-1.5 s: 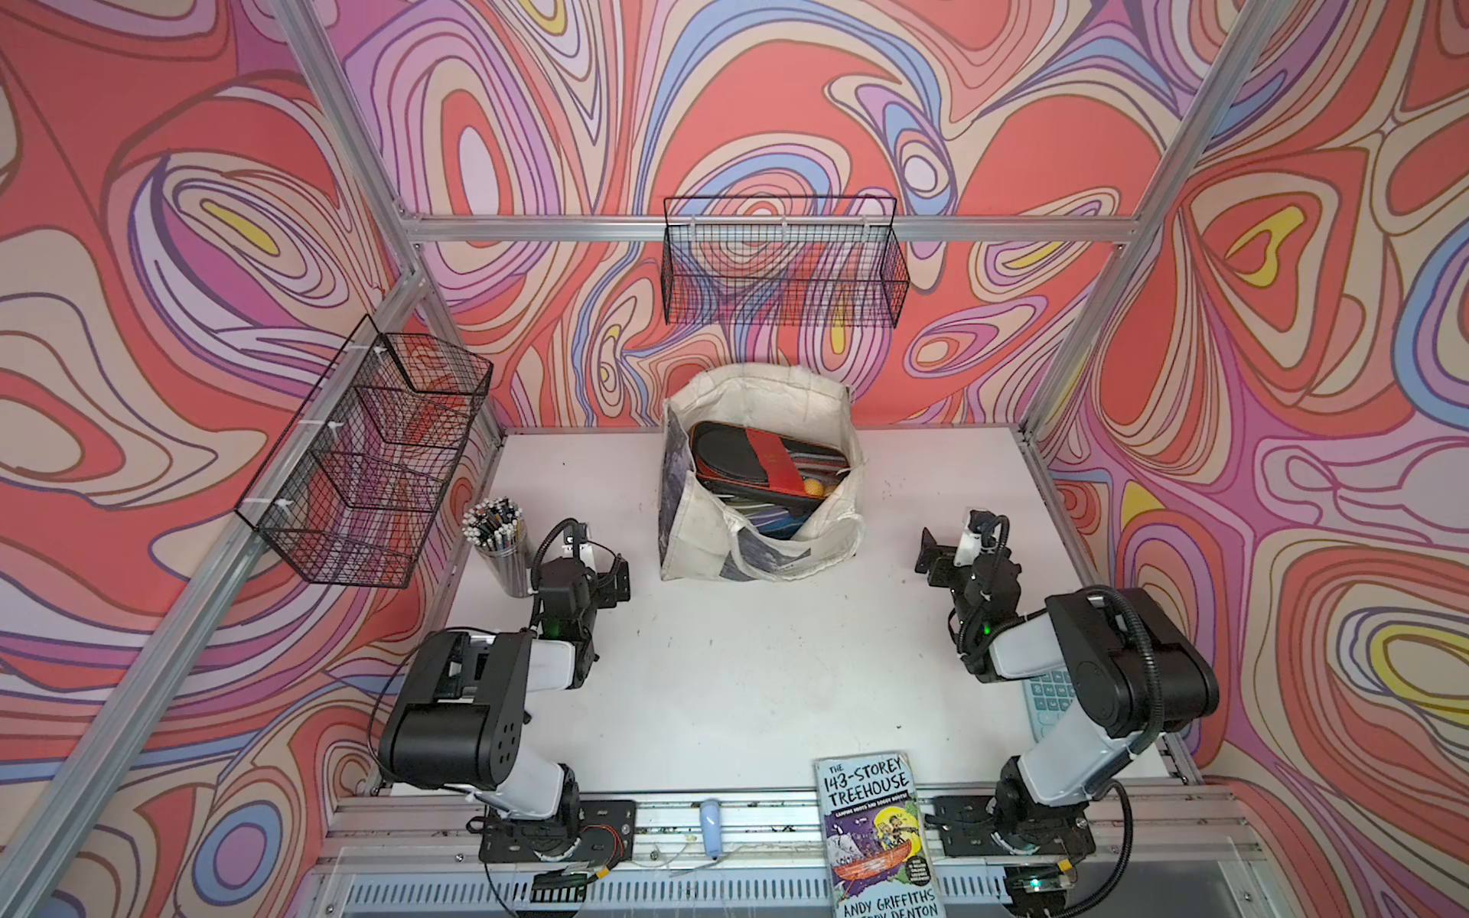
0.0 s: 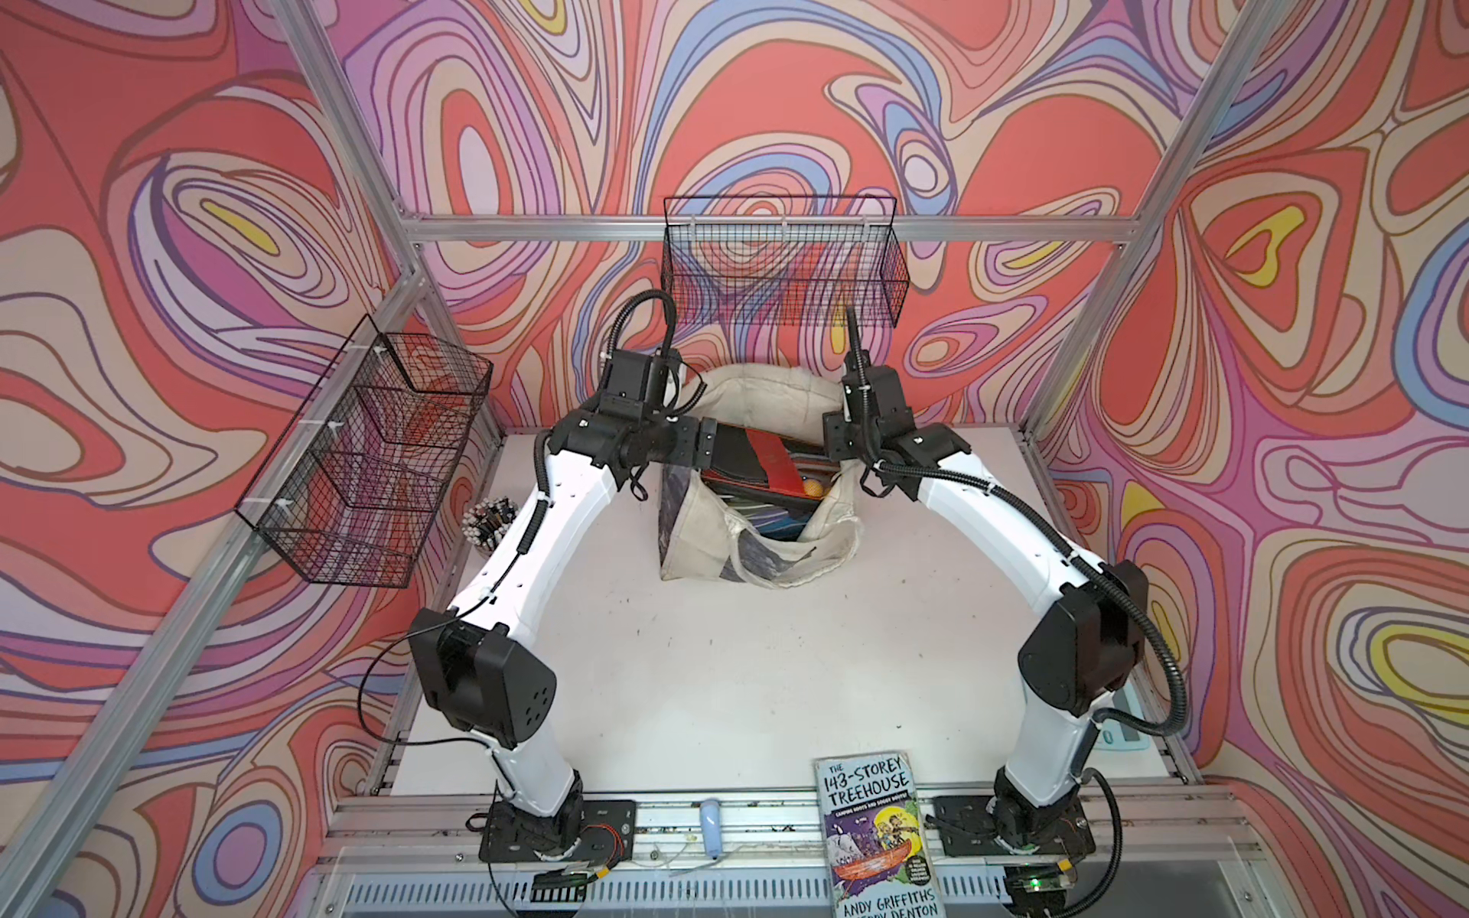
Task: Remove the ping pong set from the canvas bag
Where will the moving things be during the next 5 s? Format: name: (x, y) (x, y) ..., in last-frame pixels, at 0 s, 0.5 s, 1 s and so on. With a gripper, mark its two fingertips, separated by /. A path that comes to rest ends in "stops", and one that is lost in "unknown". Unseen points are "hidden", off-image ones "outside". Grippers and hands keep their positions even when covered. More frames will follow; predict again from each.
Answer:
red and black ping pong set: (769, 464) (771, 471) (774, 480) (779, 491) (784, 492) (783, 491) (767, 480) (768, 481) (774, 487) (779, 492) (783, 496)
robot's left gripper: (654, 432)/(713, 439) (658, 448)/(706, 455) (680, 464)/(683, 464) (683, 481)/(685, 482) (691, 467)/(694, 468) (683, 462)/(691, 466) (663, 370)/(714, 394) (684, 408)/(721, 428) (703, 418)/(705, 419) (703, 429)/(706, 431) (706, 430)/(709, 431)
robot's right gripper: (829, 426)/(865, 422) (847, 425)/(847, 425) (856, 450)/(857, 450) (806, 432)/(859, 402) (749, 488)/(784, 453) (746, 495)/(780, 462) (748, 506)/(783, 473) (751, 509)/(785, 477) stops

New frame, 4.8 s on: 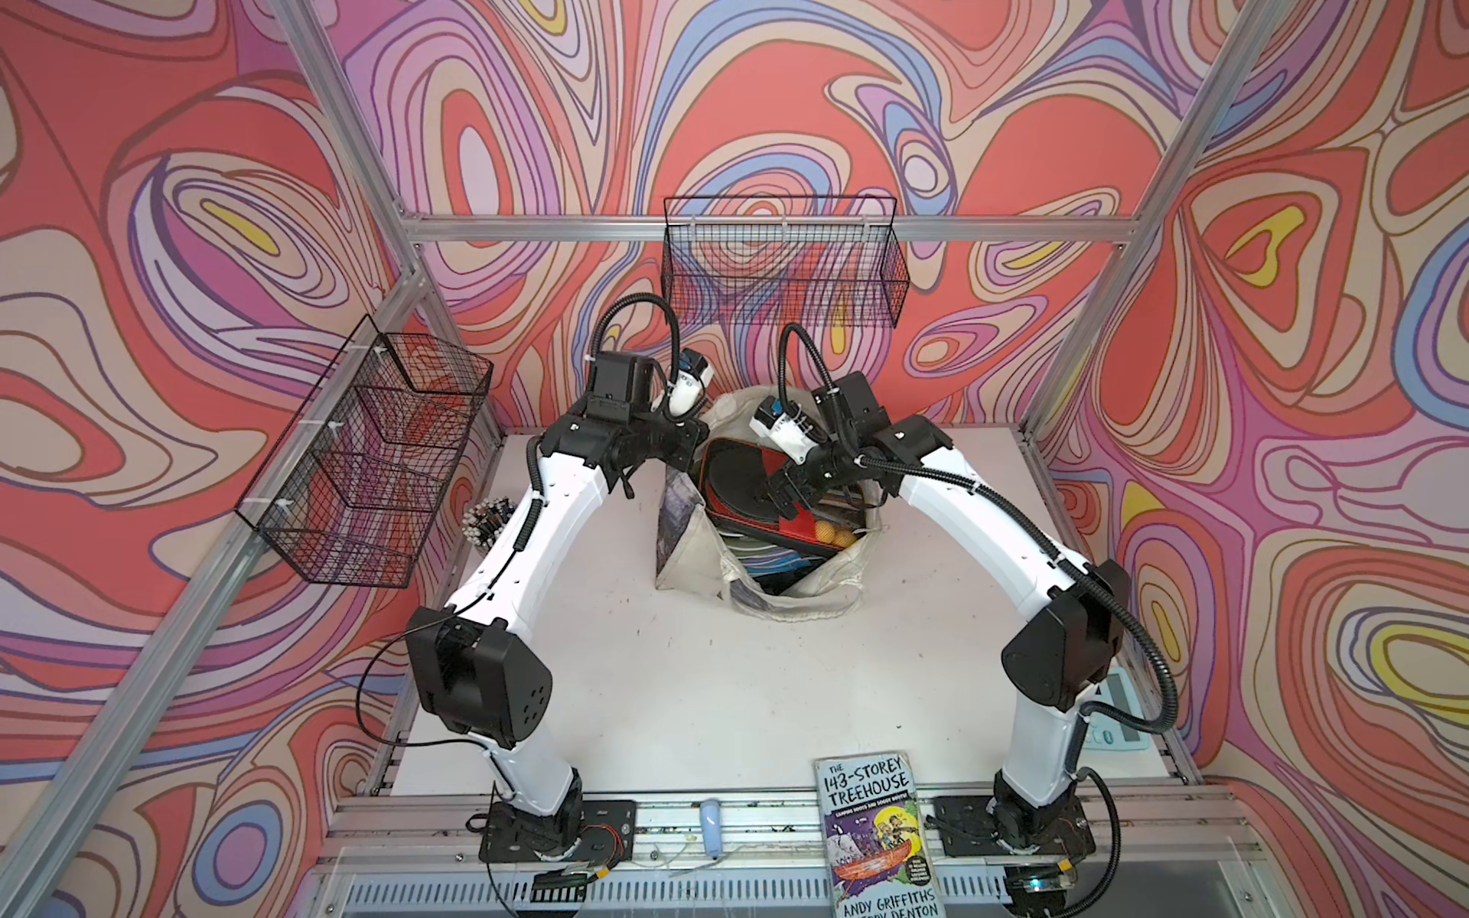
red and black ping pong set: (783, 496) (783, 497) (783, 498) (784, 491) (785, 481) (784, 473) (783, 461) (783, 435) (778, 409) stops
robot's left gripper: (706, 431)/(708, 432) (710, 429)/(712, 430) (713, 428)/(716, 429) (711, 422)/(713, 423) (712, 423)/(715, 424) (714, 429)/(716, 430) (712, 427)/(715, 429) (672, 330)/(725, 349) (686, 395)/(738, 392) (715, 406)/(749, 398) (727, 388)/(735, 385)
robot's right gripper: (755, 501)/(788, 464) (769, 518)/(805, 483) (771, 509)/(808, 476) (770, 559)/(806, 518) (784, 536)/(813, 510) (789, 505)/(810, 489) (804, 476)/(807, 474) (808, 455)/(813, 452) (794, 430)/(800, 427) (782, 442)/(787, 439) (768, 430)/(828, 391)

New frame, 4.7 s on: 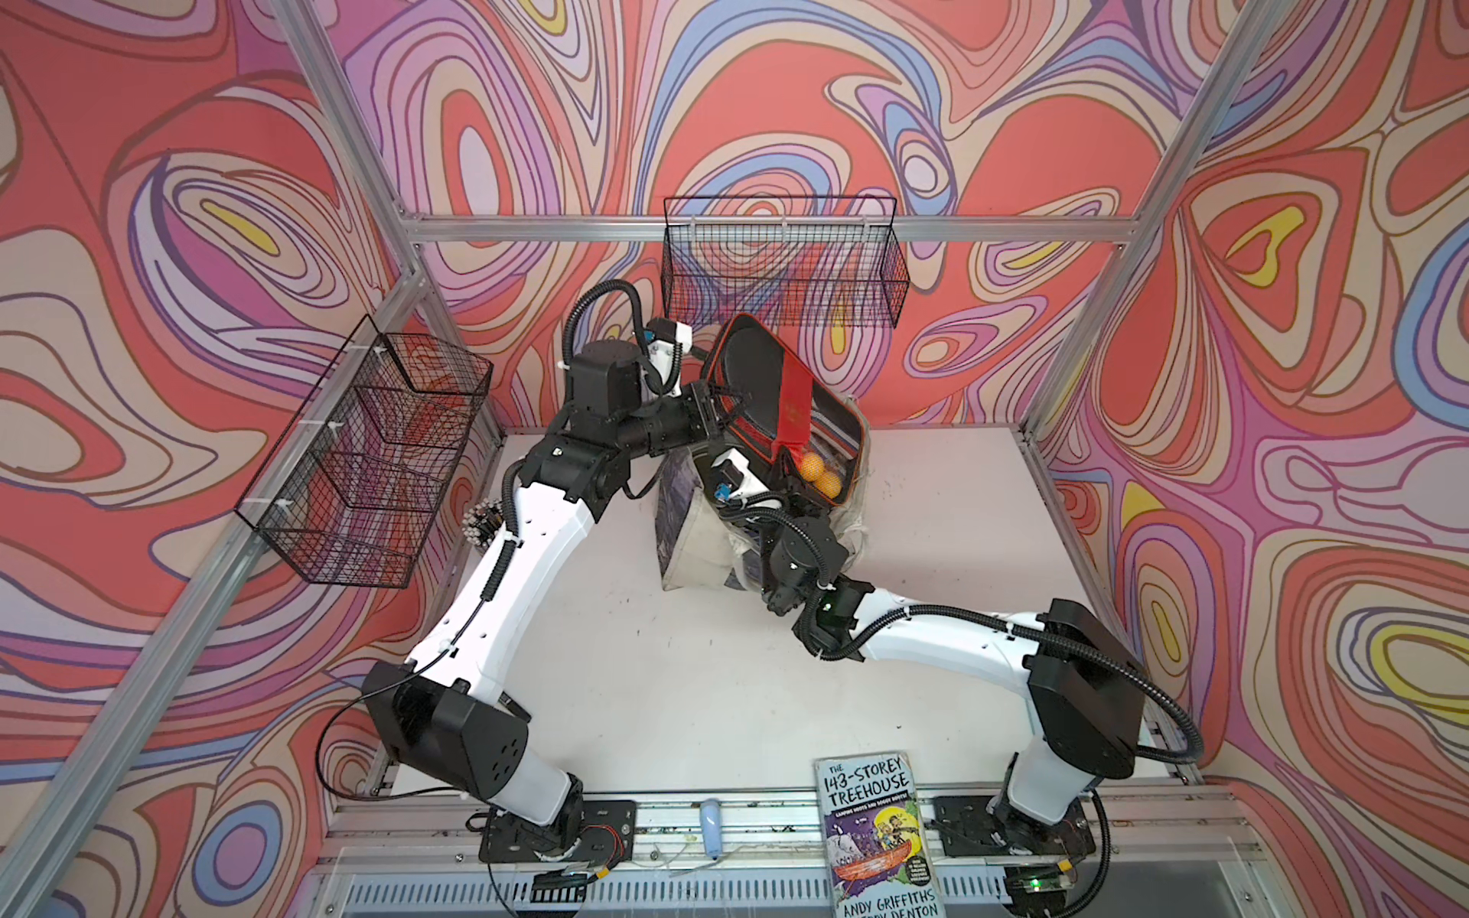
red and black ping pong set: (785, 411) (788, 415) (790, 420) (797, 425) (847, 400) (963, 365) (989, 440) (970, 487) (976, 479) (987, 464) (992, 466)
robot's left gripper: (735, 400)/(743, 398) (712, 372)/(720, 370) (738, 378)/(741, 380) (746, 392)/(749, 395) (732, 380)/(749, 390) (646, 383)/(699, 391) (663, 419)/(702, 425) (697, 425)/(700, 425) (703, 429)/(705, 429) stops
robot's right gripper: (775, 453)/(779, 450) (866, 353)/(935, 318) (840, 408)/(867, 385) (833, 425)/(834, 411) (841, 416)/(841, 414) (985, 356)/(989, 356) (1011, 440)/(1016, 445) (981, 486)/(988, 490) (996, 464)/(1002, 468) (1002, 455)/(1009, 458) (1006, 456)/(1020, 461)

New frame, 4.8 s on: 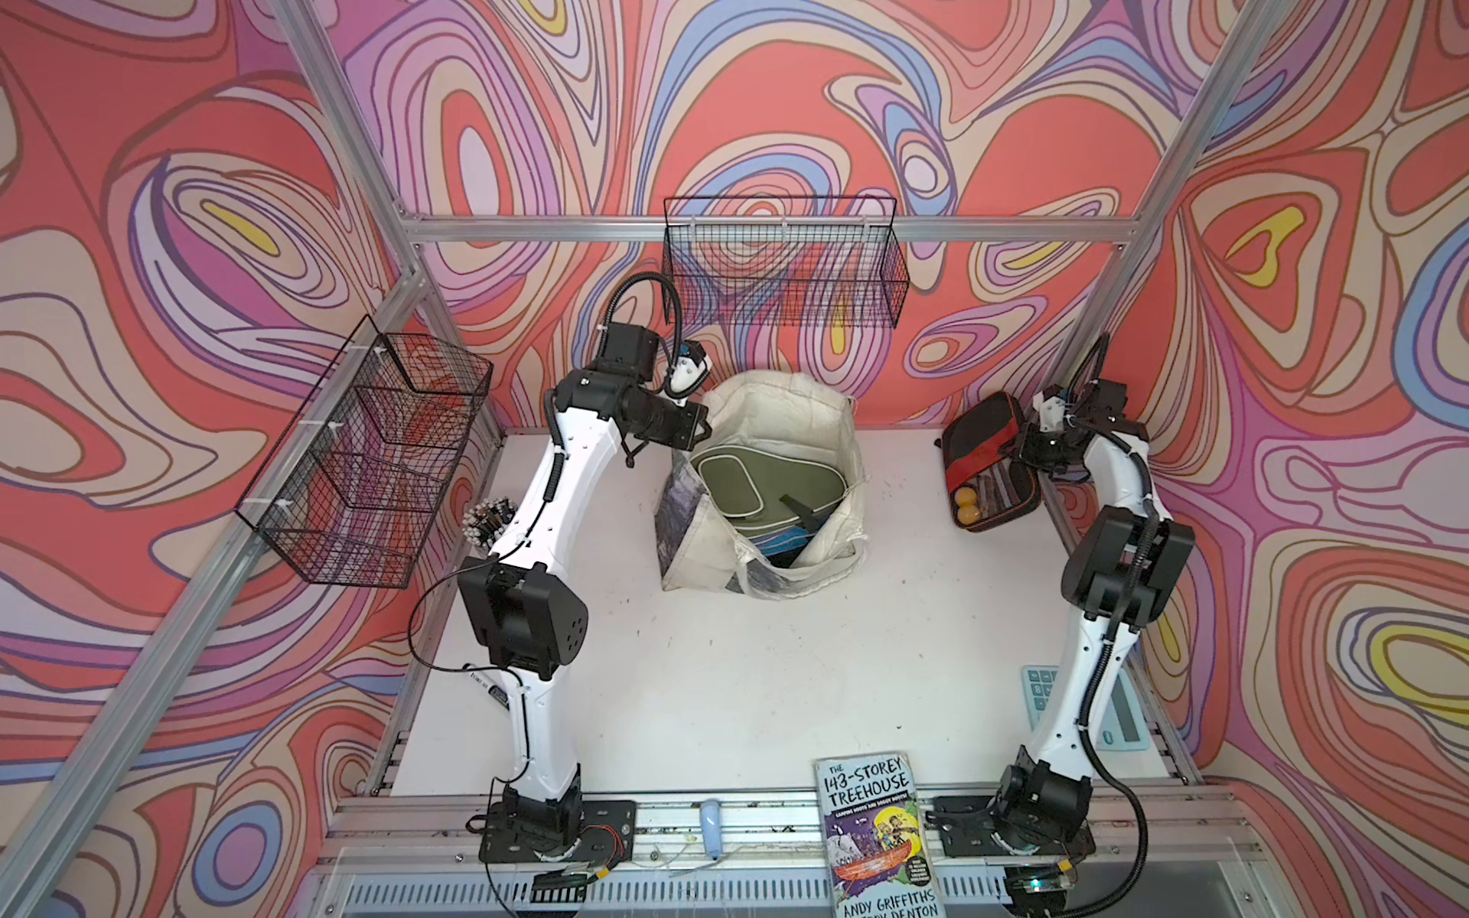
cream canvas bag: (762, 487) (762, 487) (762, 487) (762, 487) (763, 487) (767, 491) (775, 495) (785, 500) stops
olive green paddle case: (767, 489) (767, 489) (767, 489) (767, 489) (767, 489) (771, 493) (781, 496) (791, 497) stops
robot's left gripper: (709, 431)/(711, 432) (711, 433)/(713, 434) (712, 434)/(714, 434) (712, 434)/(714, 435) (712, 434)/(715, 435) (724, 440)/(726, 441) (726, 440)/(729, 441) (734, 433)/(736, 434) (746, 419)/(748, 421) (739, 432)/(742, 433) (745, 432)/(747, 434)
robot's right gripper: (1004, 453)/(1011, 456) (1013, 467)/(1031, 473) (1012, 470)/(1032, 475) (1005, 479)/(1030, 482) (997, 481)/(1045, 487) (977, 472)/(1028, 474) (877, 458)/(927, 434) (803, 487)/(841, 444) (768, 504)/(802, 471) (796, 476)/(832, 447) (777, 484)/(805, 459)

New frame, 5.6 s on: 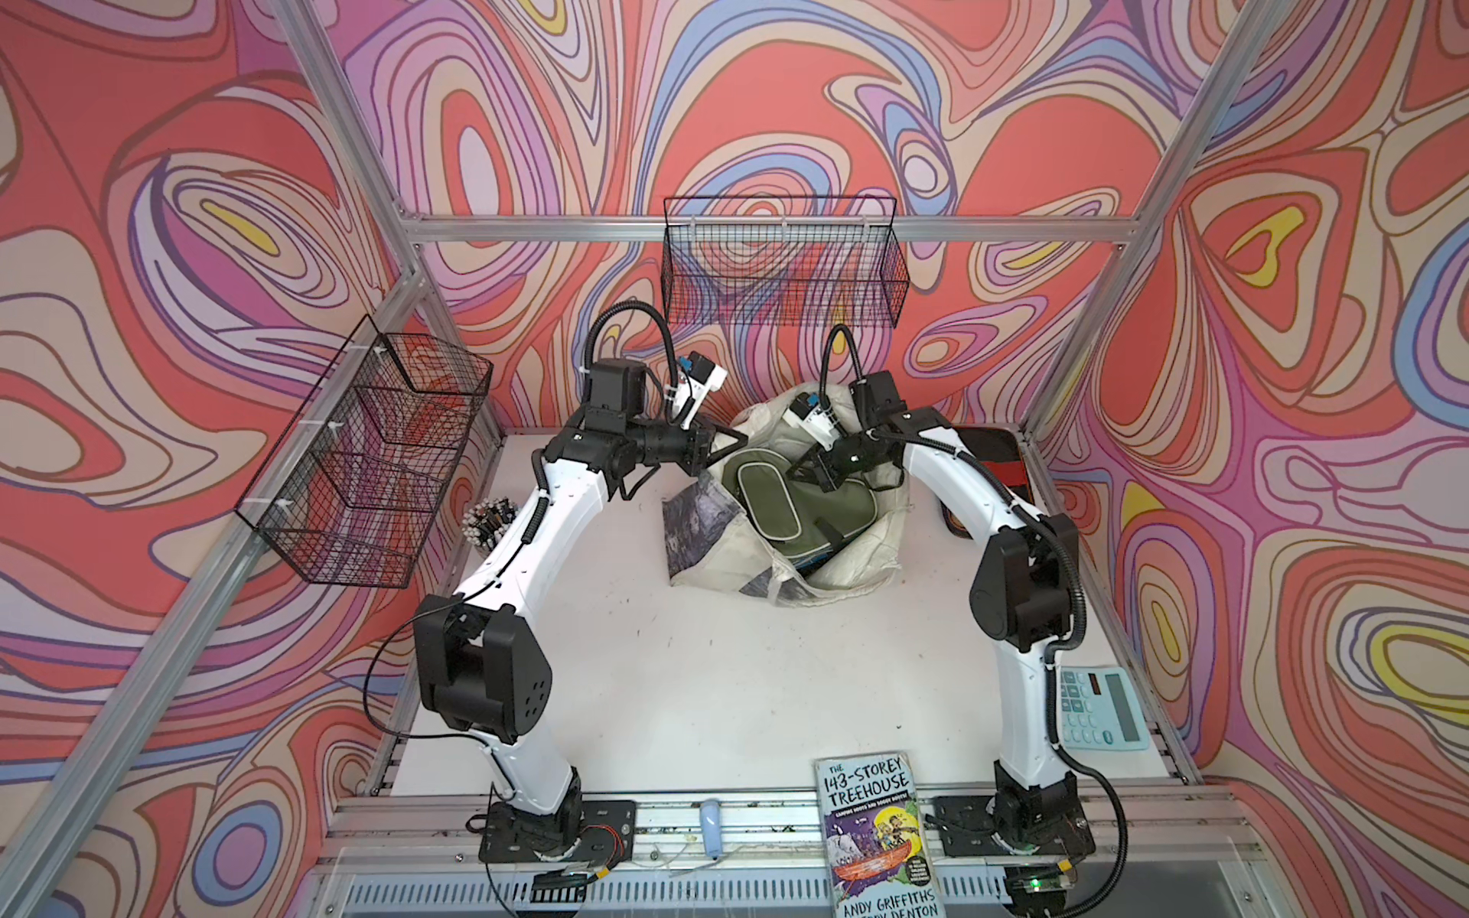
olive green paddle case: (799, 503) (804, 494) (812, 475) (817, 464) (827, 443) (884, 408) (961, 428) (978, 507) (994, 586) (995, 611) (986, 617)
robot's left gripper: (746, 438)/(747, 439) (744, 436)/(746, 437) (728, 428)/(730, 430) (722, 425)/(724, 426) (718, 424)/(721, 425) (707, 423)/(710, 424) (706, 423)/(708, 424) (689, 431)/(691, 432) stops
robot's right gripper: (790, 476)/(791, 476) (814, 471)/(815, 471) (833, 441)/(834, 441) (838, 429)/(839, 429) (844, 428)/(844, 427) (926, 358)/(928, 357) (1036, 408)/(1037, 408) (1059, 520)/(1060, 520) (1033, 575)/(1034, 575) (1037, 601)/(1038, 601) (1031, 609)/(1032, 610)

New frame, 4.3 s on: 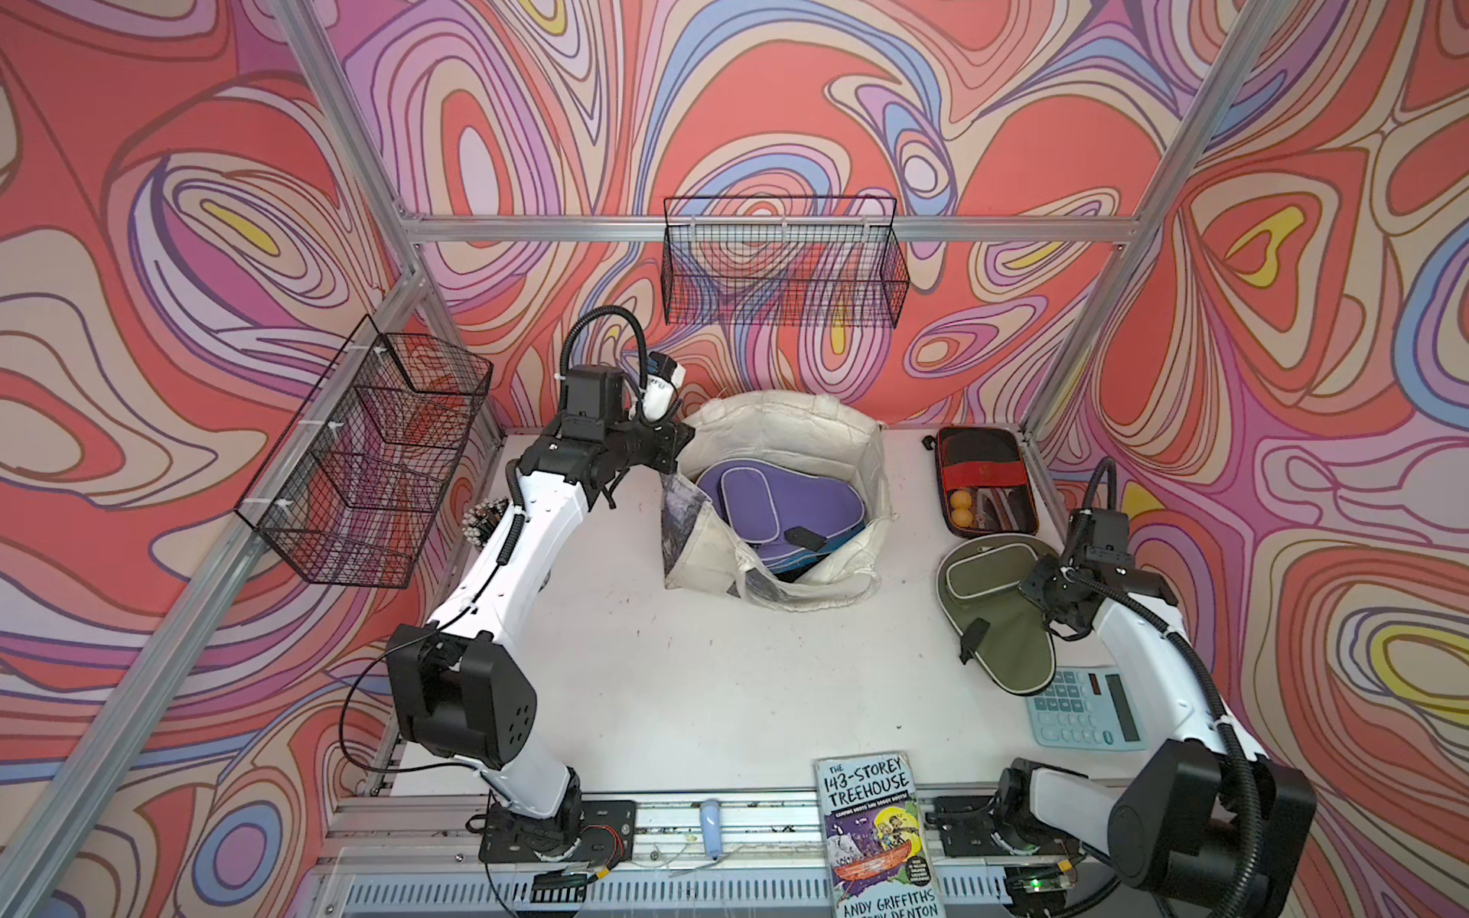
robot's left gripper: (690, 431)/(692, 431) (690, 431)/(693, 432) (690, 431)/(693, 432) (690, 431)/(693, 432) (692, 432)/(694, 433) (698, 434)/(701, 435) (709, 437)/(712, 438) (690, 415)/(712, 424) (688, 401)/(725, 419) (710, 416)/(712, 418) (728, 424)/(730, 426)
robot's right gripper: (1045, 596)/(1046, 596) (1033, 606)/(1034, 607) (1027, 614)/(1037, 621) (1028, 597)/(1043, 607) (971, 490)/(1027, 509) (820, 454)/(869, 428) (767, 499)/(804, 467) (760, 510)/(796, 481) (763, 515)/(799, 485) (763, 507)/(798, 474) (765, 517)/(791, 475)

